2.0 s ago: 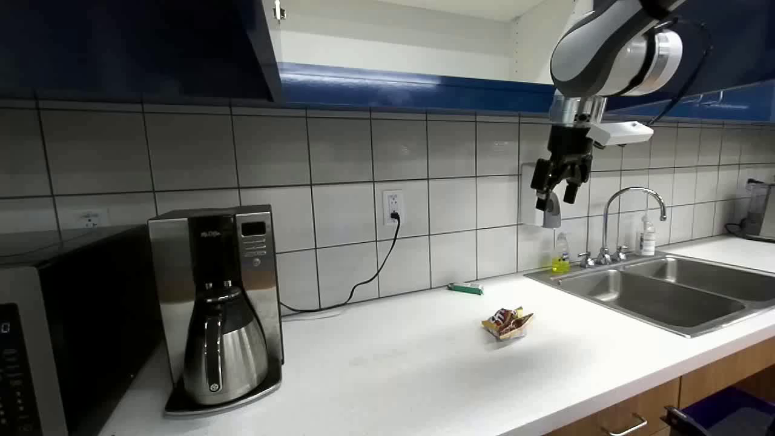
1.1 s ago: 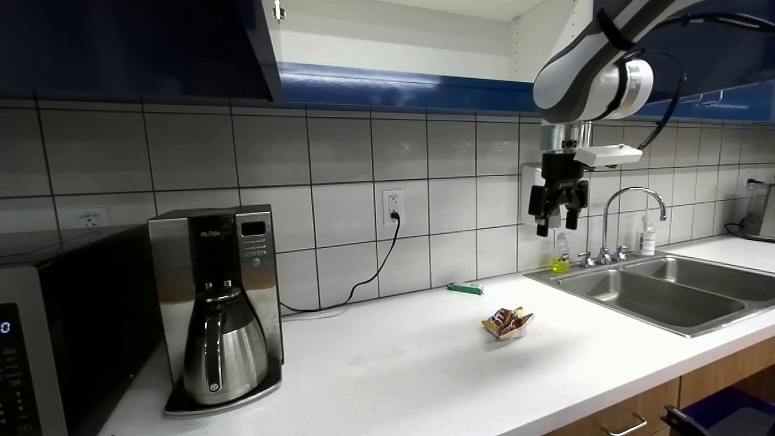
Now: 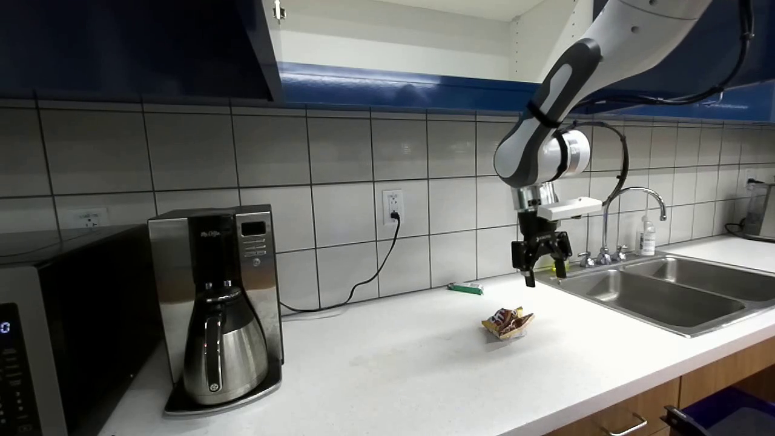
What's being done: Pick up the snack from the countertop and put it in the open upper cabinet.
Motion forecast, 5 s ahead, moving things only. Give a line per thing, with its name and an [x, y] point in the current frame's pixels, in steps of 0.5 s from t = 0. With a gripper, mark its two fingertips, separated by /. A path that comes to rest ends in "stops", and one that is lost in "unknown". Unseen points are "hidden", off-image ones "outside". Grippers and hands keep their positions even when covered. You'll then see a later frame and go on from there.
brown and yellow snack bag: [507, 323] [507, 323] [507, 323] [507, 323] [507, 323] [507, 323] [507, 323] [504, 322] [498, 317] [496, 306] [507, 301]
gripper: [560, 278]/[534, 287] [547, 294]/[519, 303] [534, 301]/[505, 308] [528, 307]/[497, 313] [524, 310]/[493, 315] [522, 312]/[491, 317] [516, 318]/[494, 322] [506, 321]/[502, 322] [496, 314]/[496, 314] [493, 302]/[493, 302] [506, 301]/[506, 301]

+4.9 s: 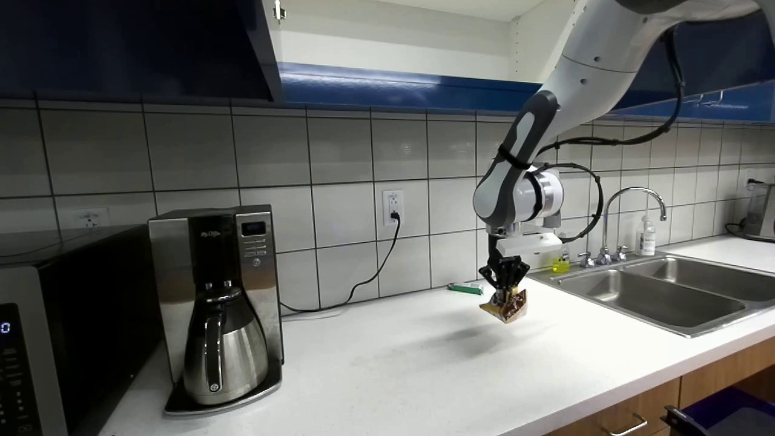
brown and yellow snack bag: [506, 305] [514, 275] [522, 245] [526, 178] [516, 99] [501, 54] [481, 40] [461, 39] [451, 48] [448, 58] [446, 67]
gripper: [504, 301]/[504, 301] [519, 290]/[519, 290] [524, 257]/[524, 257] [526, 172]/[525, 172] [517, 94]/[517, 94] [503, 46]/[503, 46] [485, 31]/[485, 31] [462, 32]/[462, 32] [449, 45]/[449, 45] [445, 56]/[445, 56] [447, 64]/[446, 64]

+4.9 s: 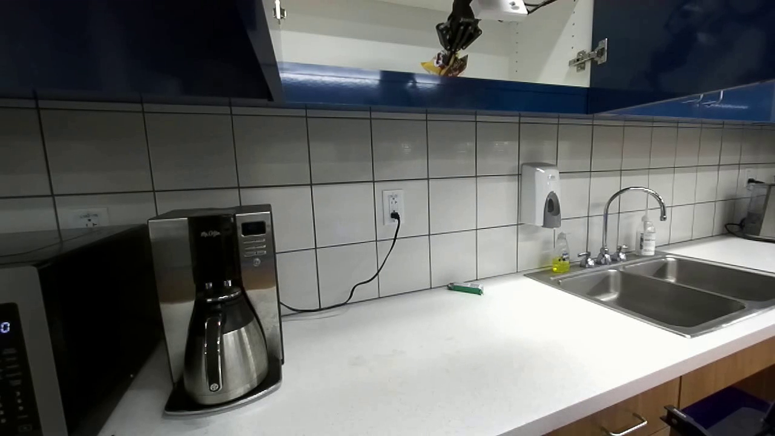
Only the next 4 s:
gripper: [447, 64]/[446, 64] [454, 65]/[442, 66] [469, 57]/[444, 59] [482, 52]/[456, 54] [503, 51]/[477, 50] [524, 66]/[499, 65] [538, 109]/[514, 110] [551, 155]/[529, 160] [554, 165]/[532, 171]

